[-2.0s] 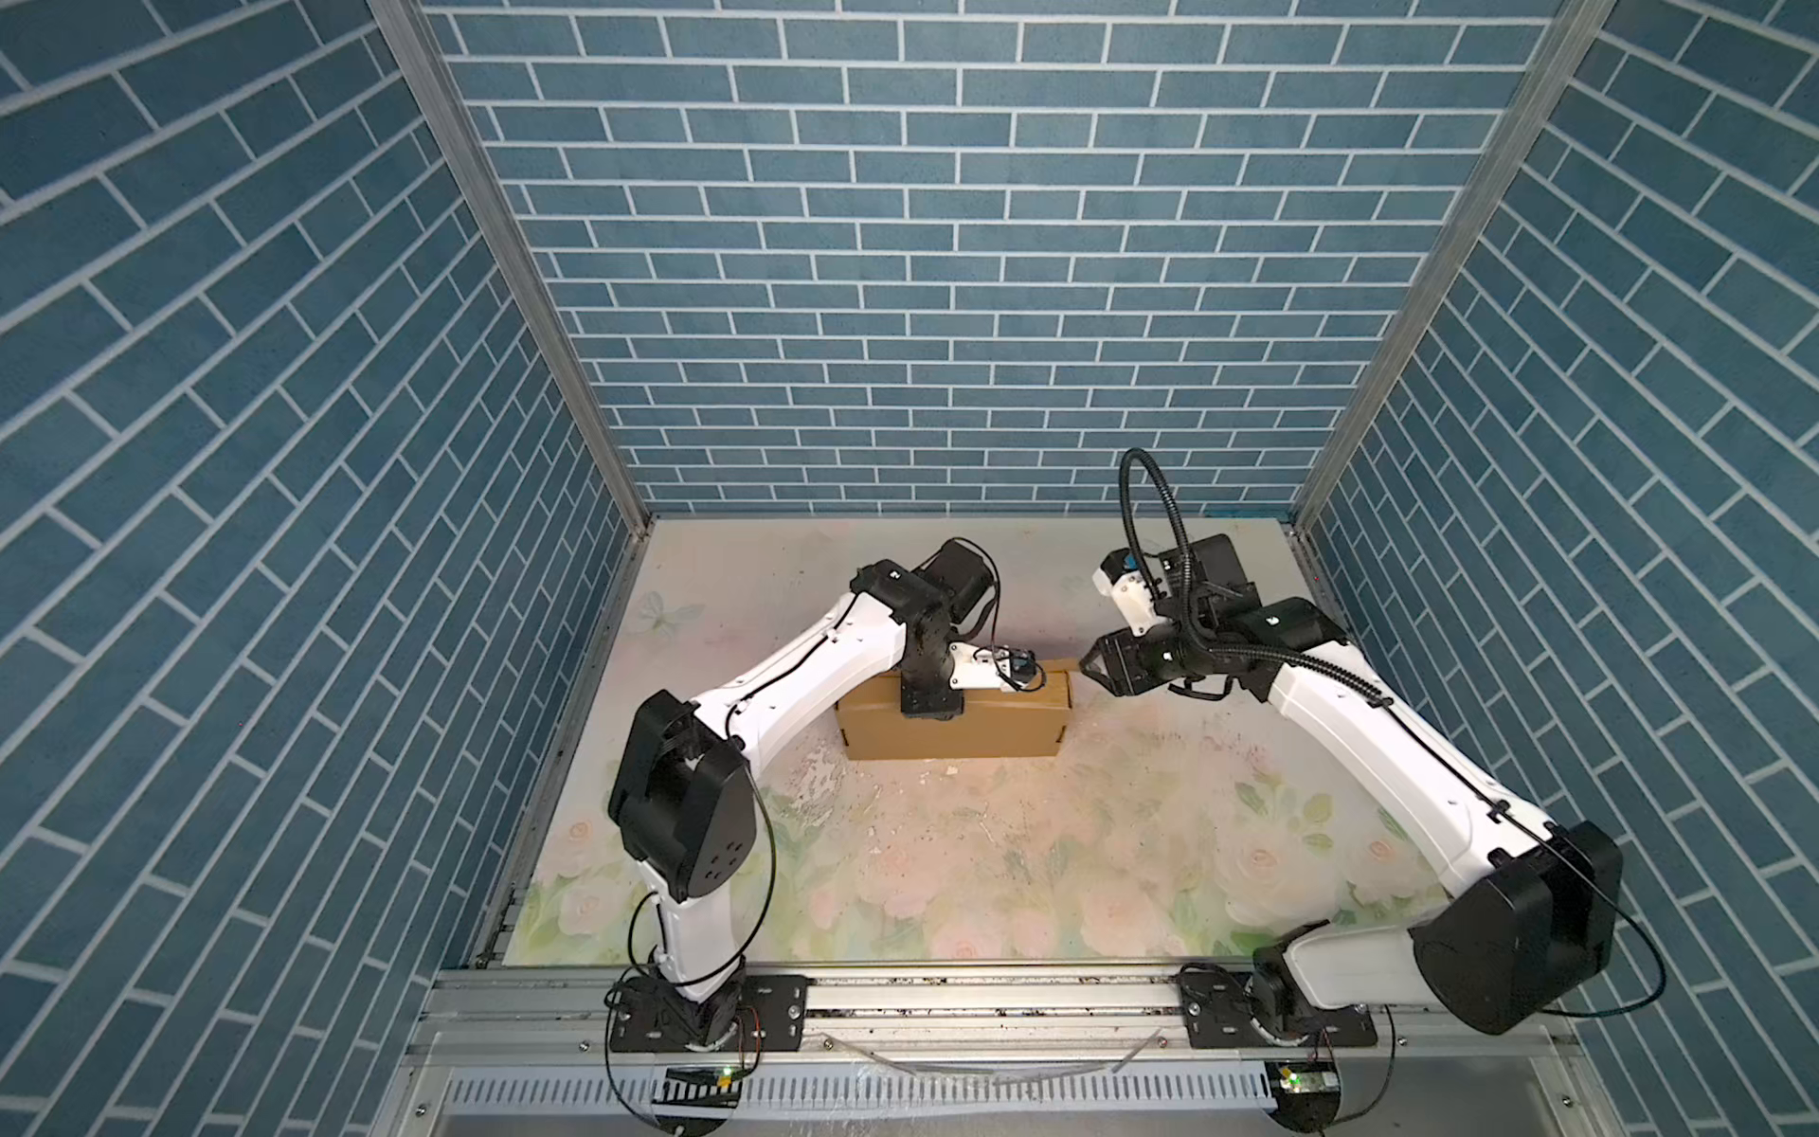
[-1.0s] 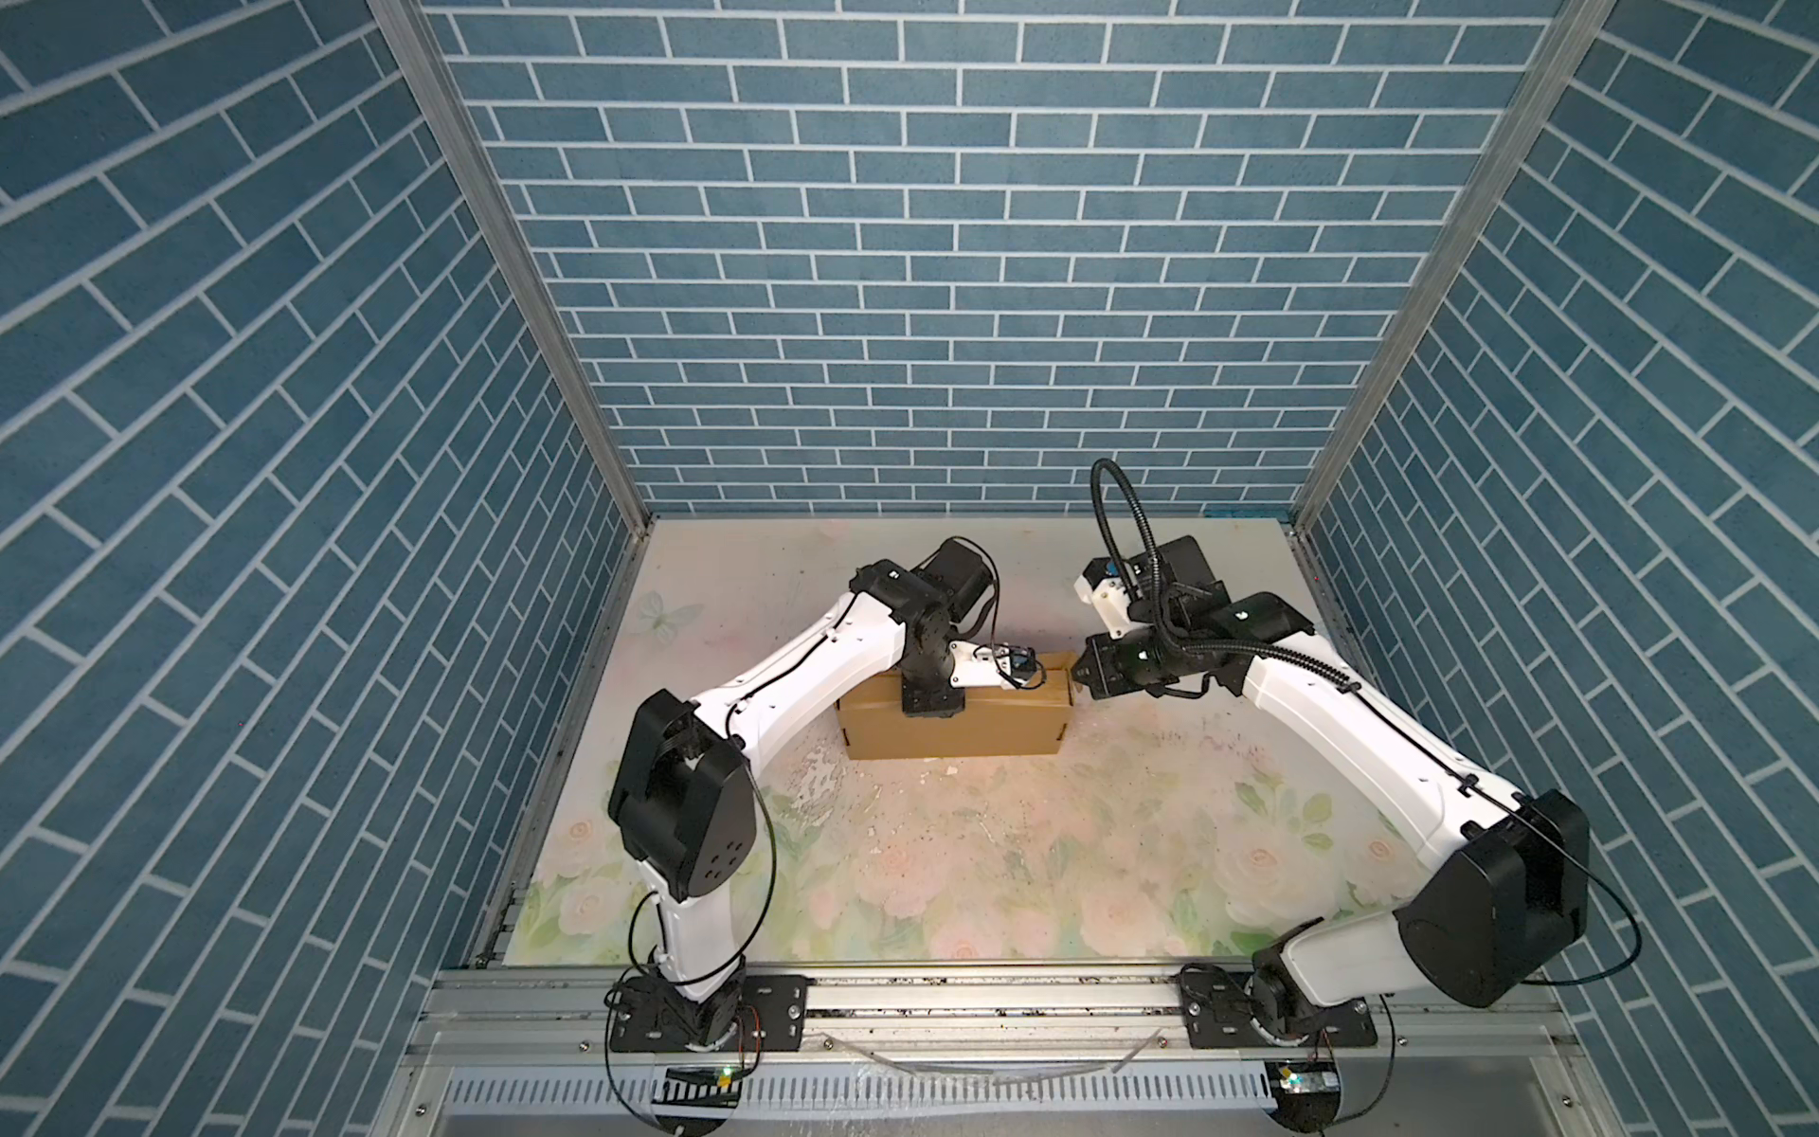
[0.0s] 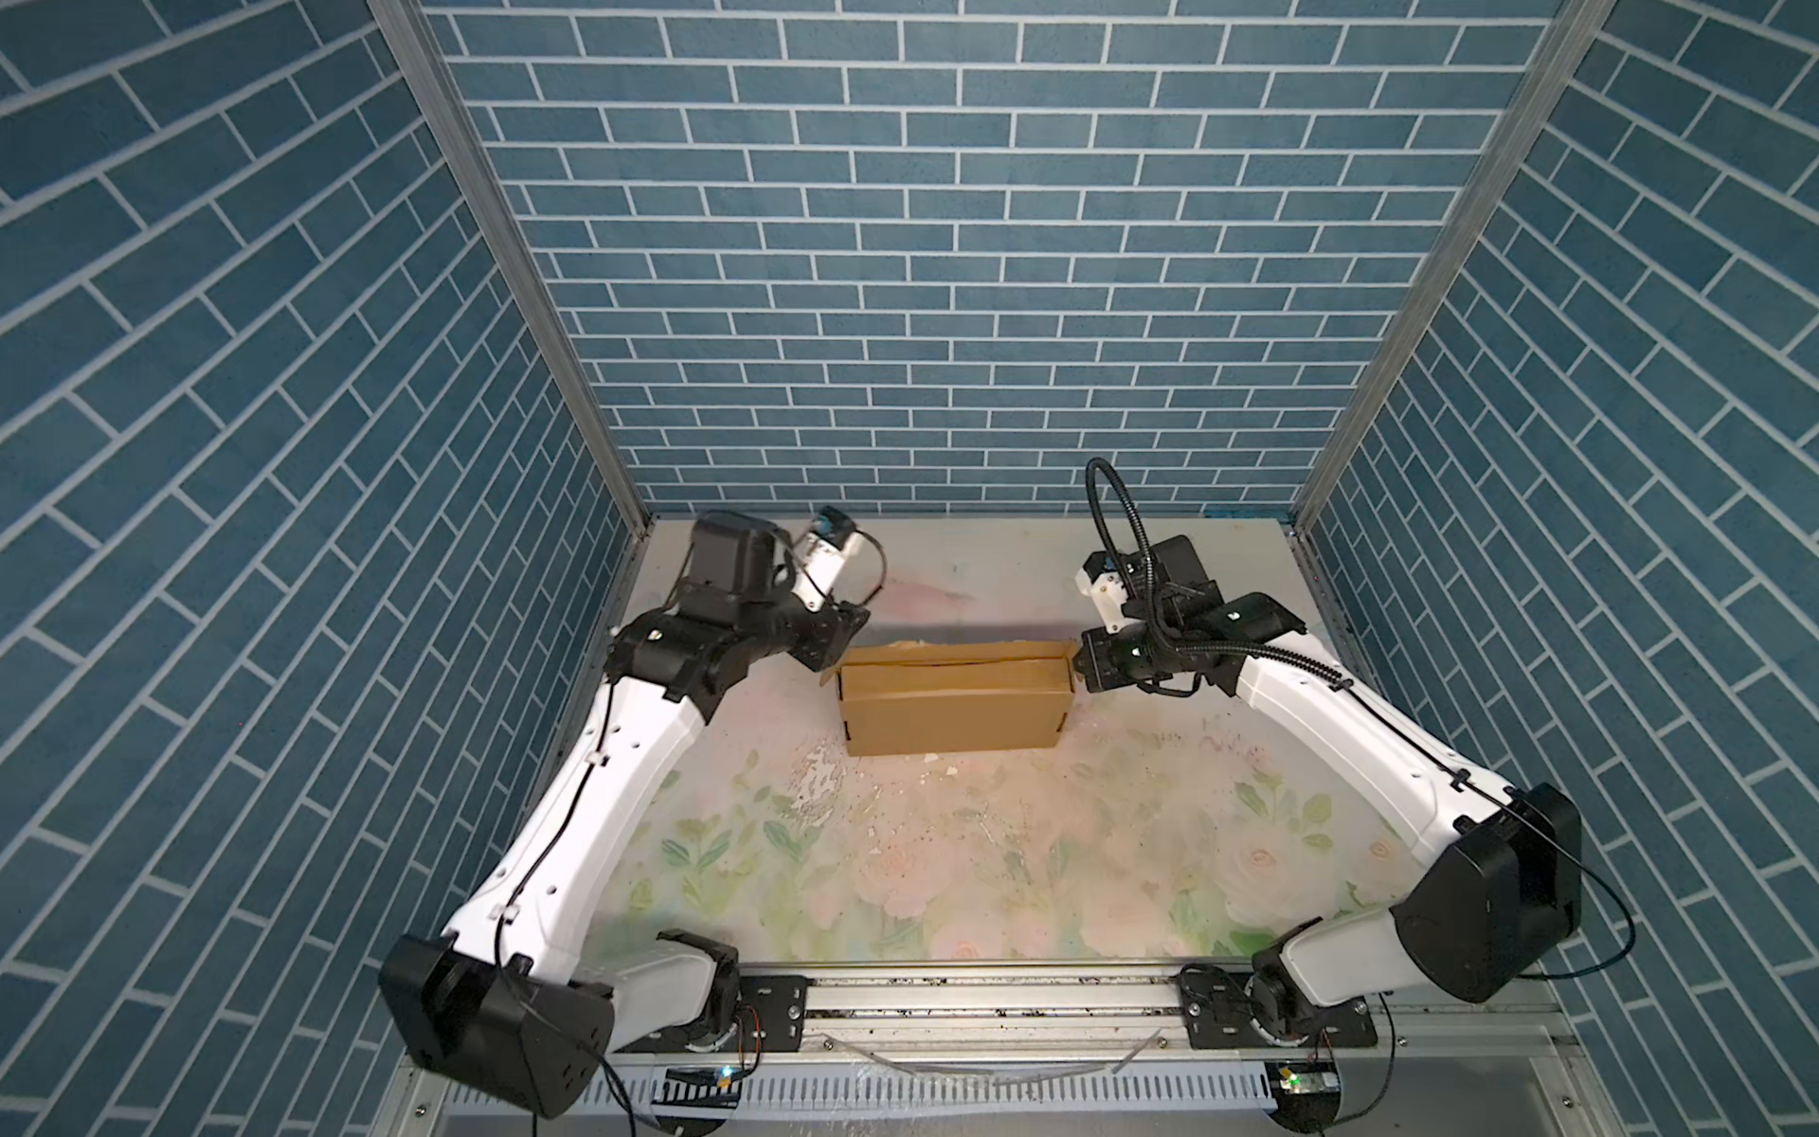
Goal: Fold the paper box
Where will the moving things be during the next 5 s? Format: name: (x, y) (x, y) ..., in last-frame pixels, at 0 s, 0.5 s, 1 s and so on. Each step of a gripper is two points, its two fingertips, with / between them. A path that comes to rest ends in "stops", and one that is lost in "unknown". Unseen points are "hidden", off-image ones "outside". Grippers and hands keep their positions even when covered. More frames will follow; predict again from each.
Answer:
robot's left gripper: (832, 593)/(867, 615) (798, 648)/(839, 643) (800, 699)/(840, 693) (828, 702)/(850, 695) (844, 682)/(851, 680) (819, 686)/(850, 679) (821, 674)/(843, 673) (833, 677)/(839, 676) stops

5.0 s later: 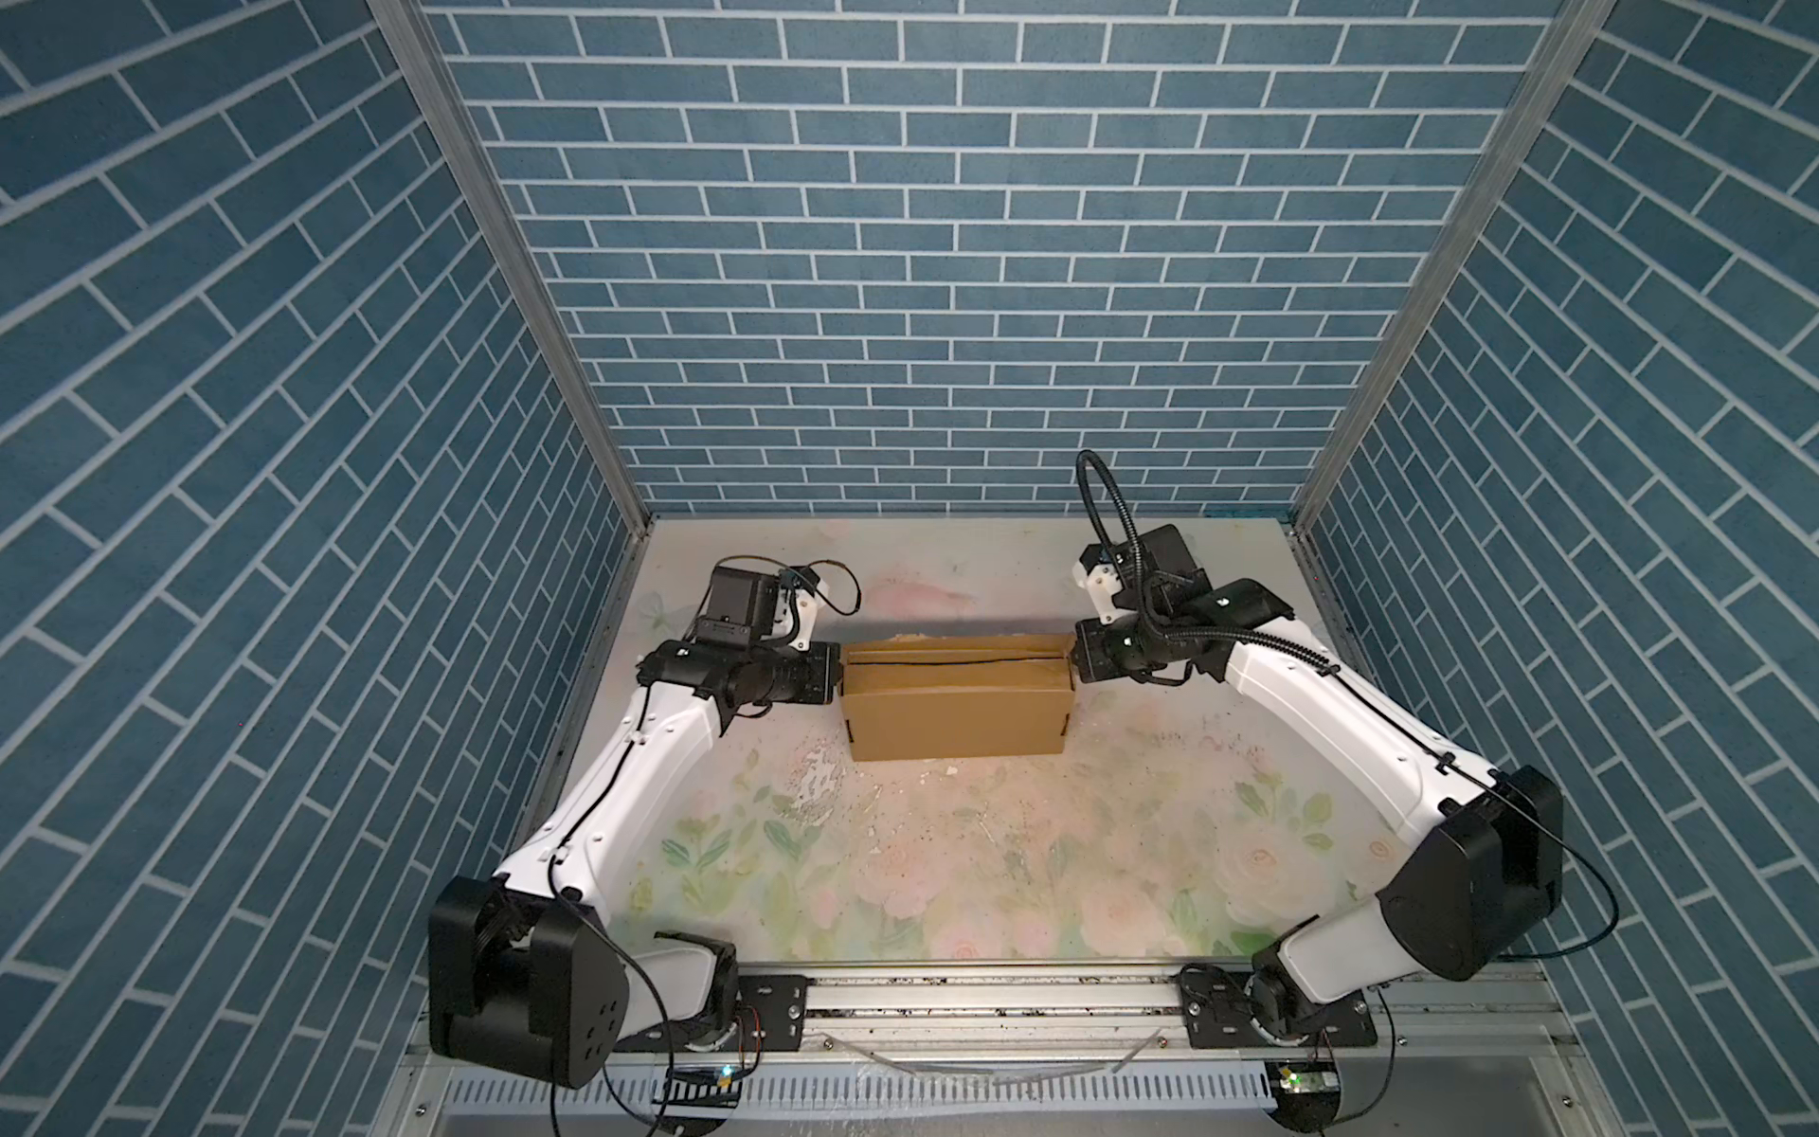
robot's right gripper: (1072, 657)/(1074, 657) (1069, 656)/(1071, 656) (1072, 659)/(1073, 659) (1076, 657)/(1077, 657) (1076, 669)/(1079, 669) (1086, 639)/(1124, 664) (1075, 625)/(1097, 666) (1071, 654)/(1078, 671) (1072, 651)/(1078, 665) (1093, 659)/(1115, 673) (1092, 673)/(1110, 675)

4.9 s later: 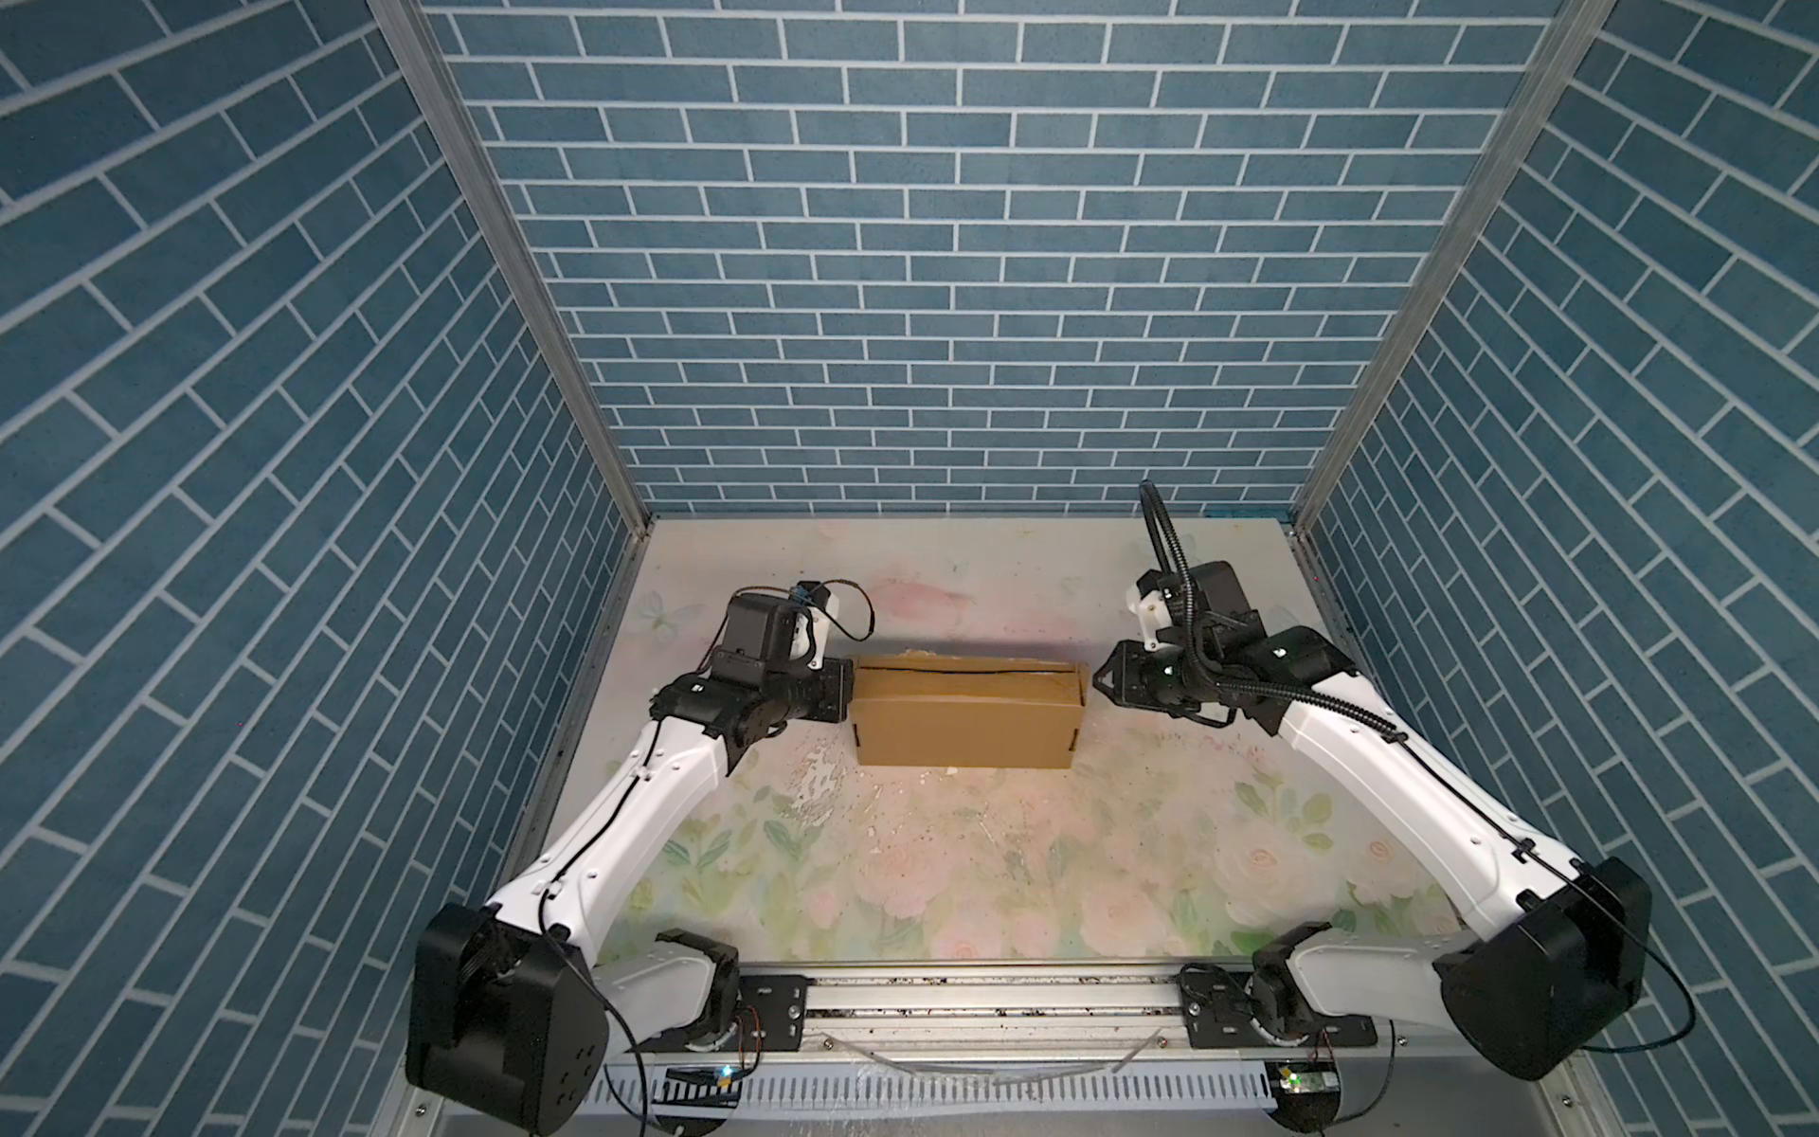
robot's left gripper: (851, 682)/(852, 682) (851, 682)/(852, 682) (852, 682)/(853, 682) (853, 681)/(854, 681) (844, 702)/(854, 704) (851, 691)/(854, 691) (858, 692)/(858, 692) (832, 668)/(862, 672) (849, 644)/(885, 633) (834, 683)/(863, 672) (836, 645)/(873, 629)

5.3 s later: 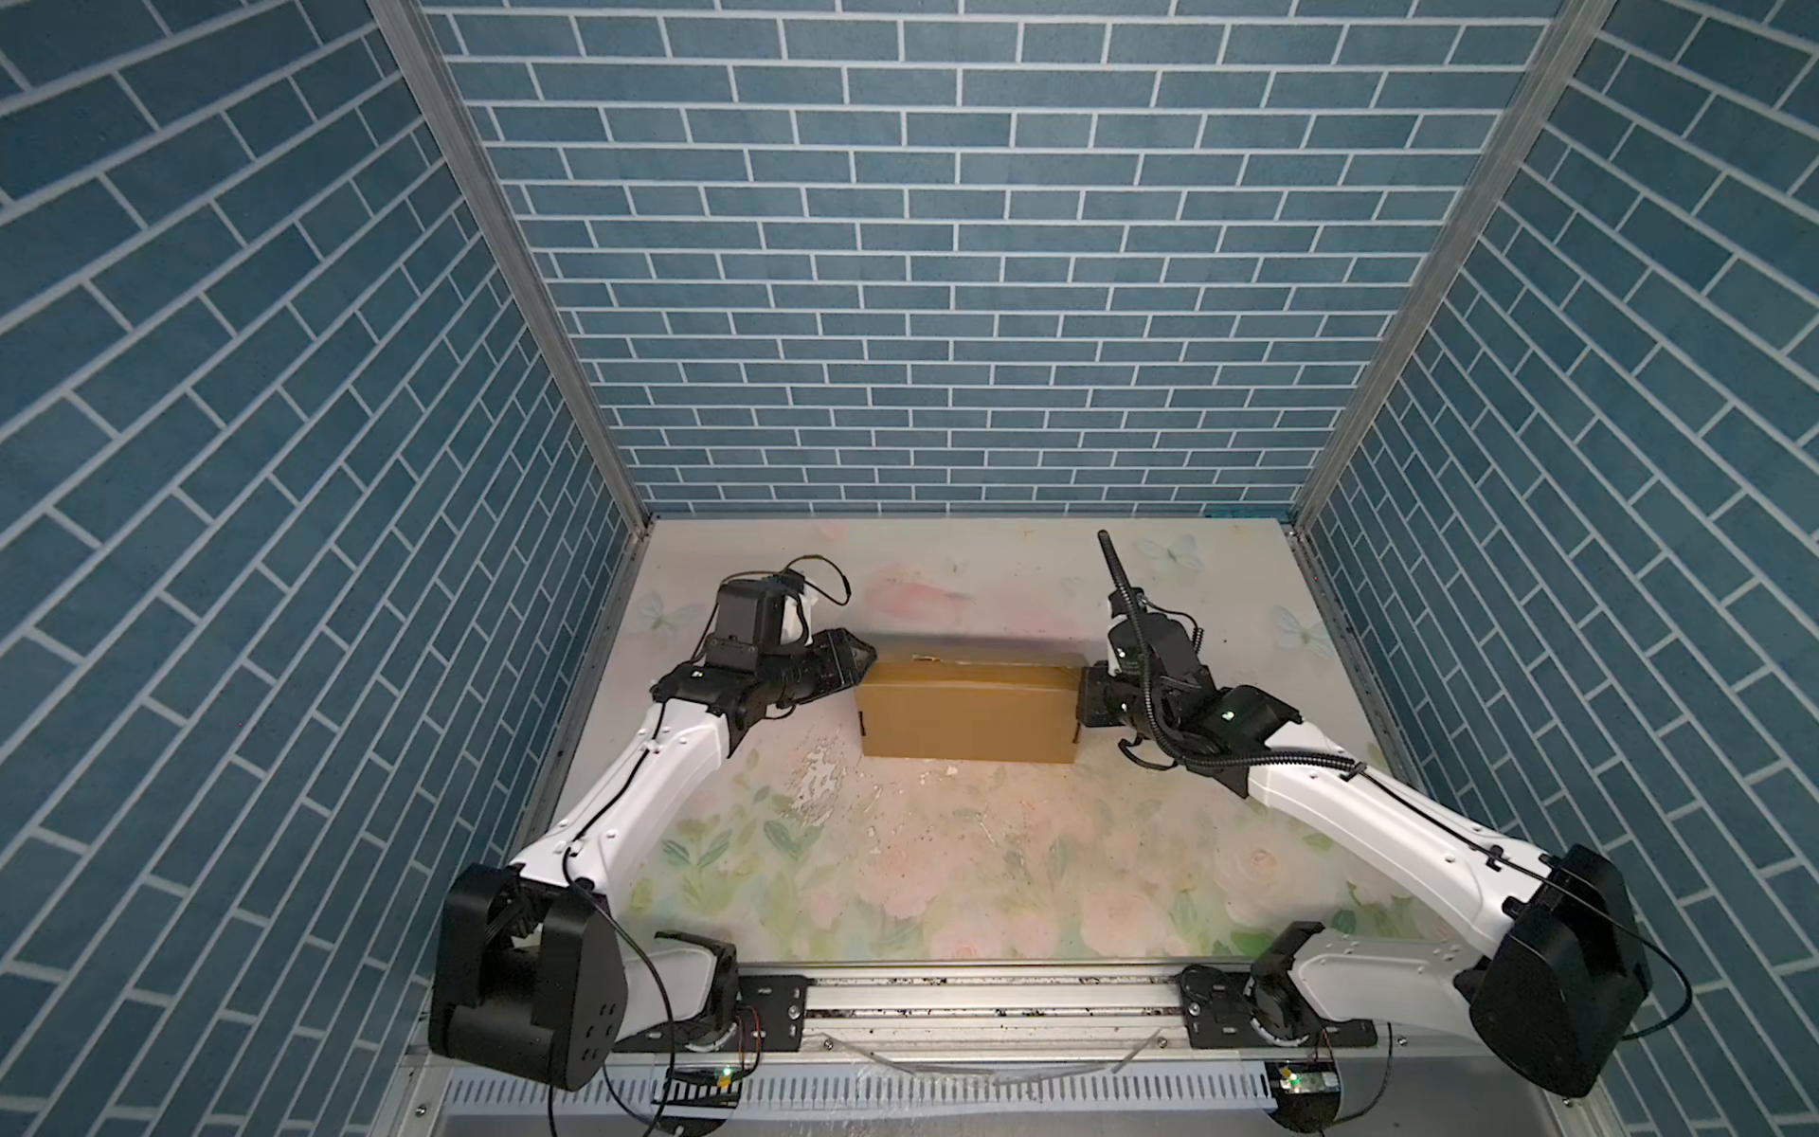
robot's left gripper: (845, 665)/(873, 654) (847, 665)/(871, 656) (848, 665)/(872, 655) (851, 666)/(871, 658) (850, 667)/(870, 659) (849, 669)/(869, 661) (849, 669)/(869, 661) (853, 682)/(873, 674) (815, 640)/(848, 625) (846, 651)/(868, 640) (851, 646)/(867, 640)
robot's right gripper: (1085, 677)/(1087, 677) (1079, 695)/(1109, 694) (1064, 654)/(1091, 675) (1078, 675)/(1083, 680) (1048, 665)/(1107, 655) (1001, 690)/(1035, 643) (984, 709)/(1007, 669) (982, 702)/(992, 682) (980, 697)/(991, 674) (980, 706)/(990, 674) (977, 702)/(992, 659)

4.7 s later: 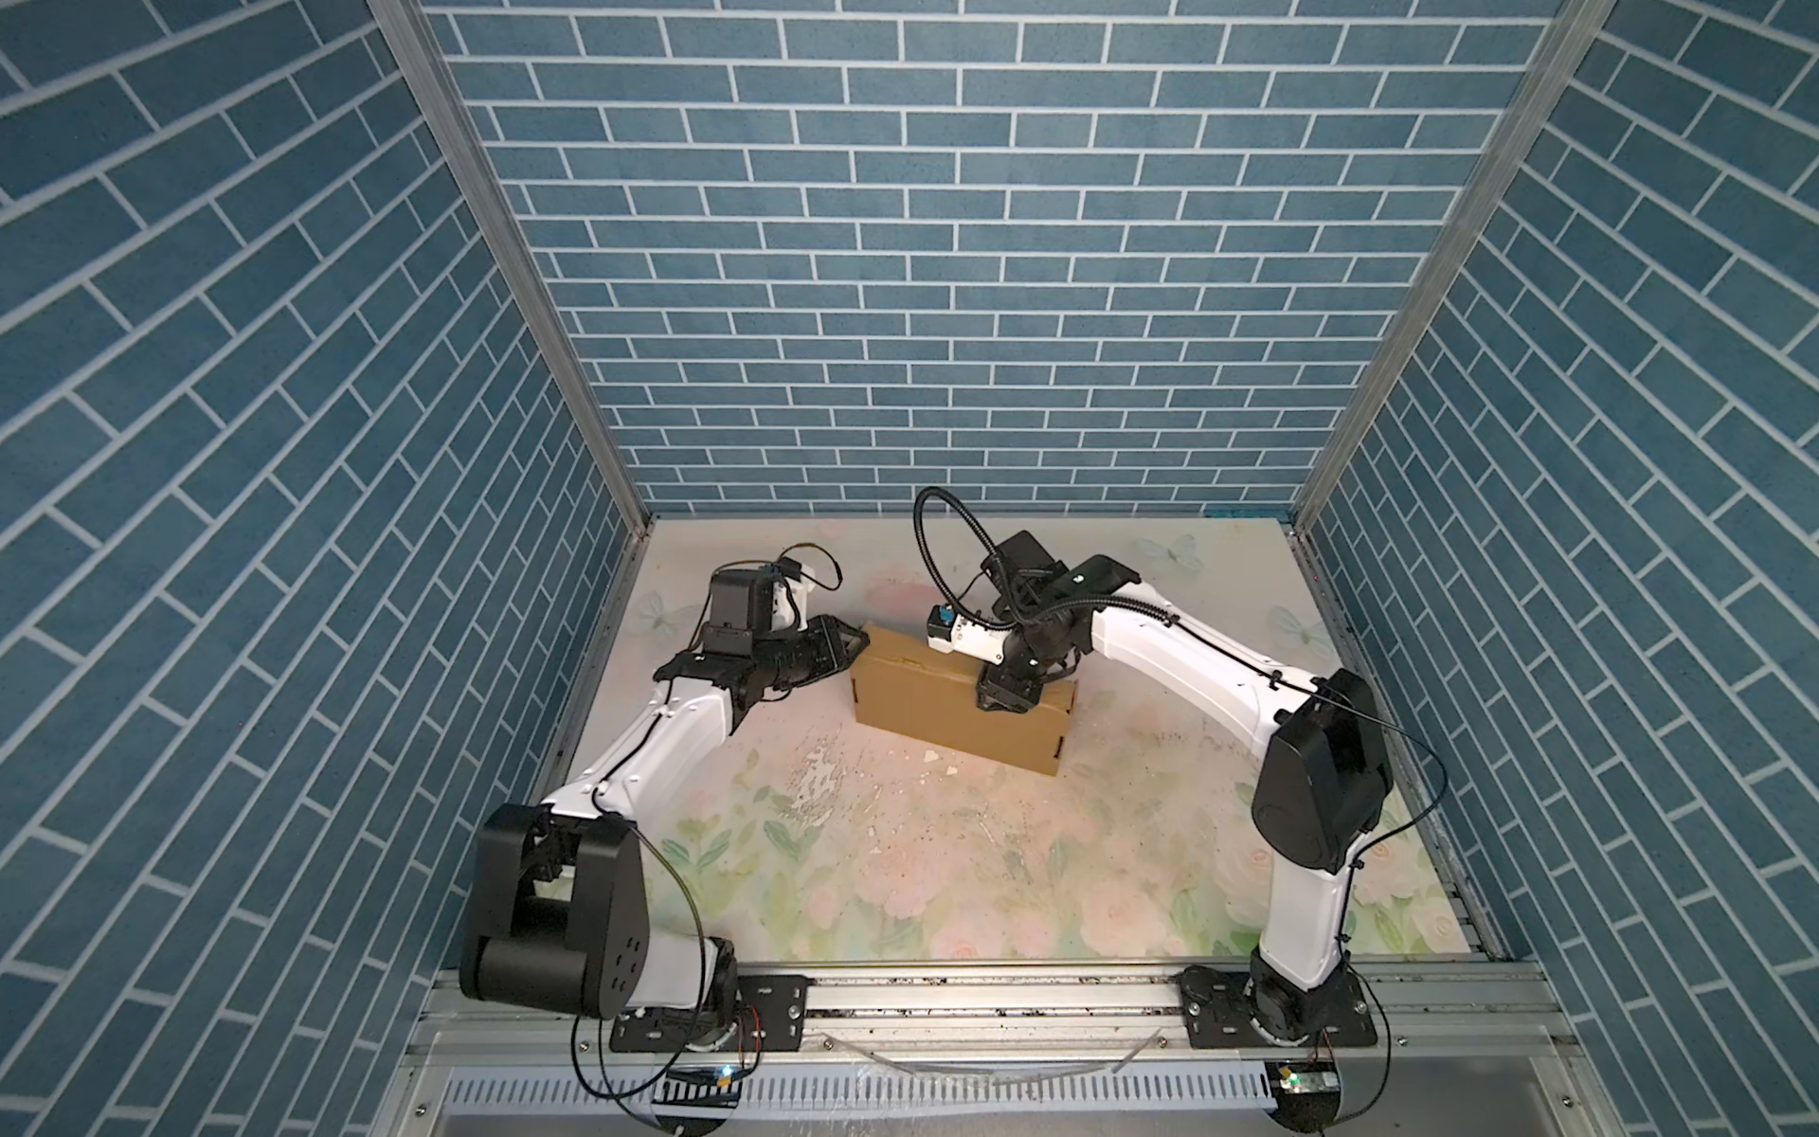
brown cardboard box: (964, 699) (964, 699) (964, 699) (964, 699) (962, 699) (961, 699) (963, 697) (966, 715) (969, 737) (966, 753) (950, 717)
robot's left gripper: (851, 647)/(867, 641) (851, 647)/(867, 640) (852, 646)/(867, 640) (852, 645)/(867, 639) (848, 655)/(863, 649) (847, 655)/(863, 649) (849, 652)/(864, 646) (849, 666)/(864, 660) (834, 756)/(861, 744) (835, 738)/(875, 721) (850, 724)/(879, 711)
robot's right gripper: (981, 707)/(991, 674) (960, 686)/(977, 642) (914, 680)/(932, 642) (908, 679)/(927, 643) (1057, 636)/(1099, 635) (1063, 678)/(1087, 691) (1066, 683)/(1077, 689) (1057, 687)/(1077, 700) (1070, 722)/(1099, 740) (1061, 749)/(1099, 774) (1027, 708)/(1057, 728)

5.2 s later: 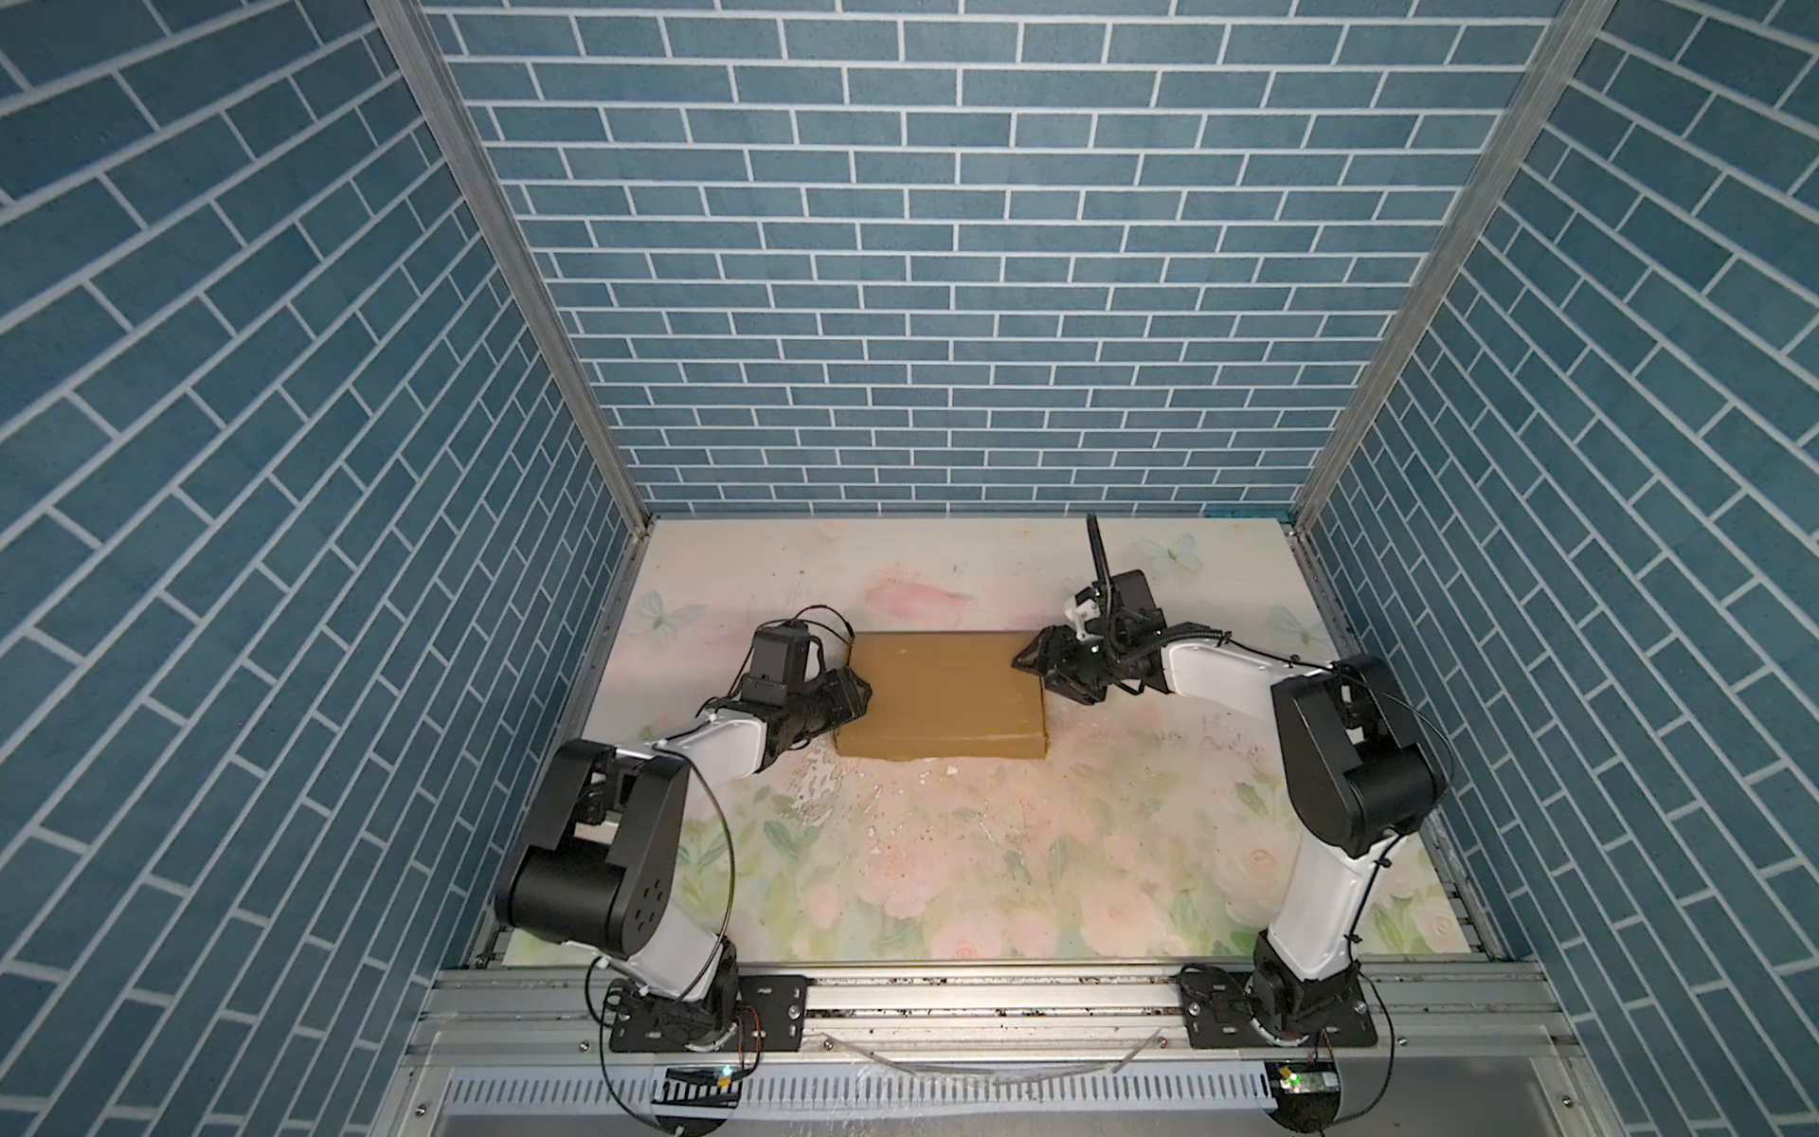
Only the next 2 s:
robot's left gripper: (841, 703)/(871, 690) (835, 677)/(873, 661) (772, 689)/(833, 690) (672, 707)/(743, 695) (695, 682)/(766, 675)
robot's right gripper: (1012, 662)/(1040, 682) (1021, 635)/(1058, 661) (1151, 656)/(1215, 663) (1257, 688)/(1324, 710) (1239, 680)/(1301, 698)

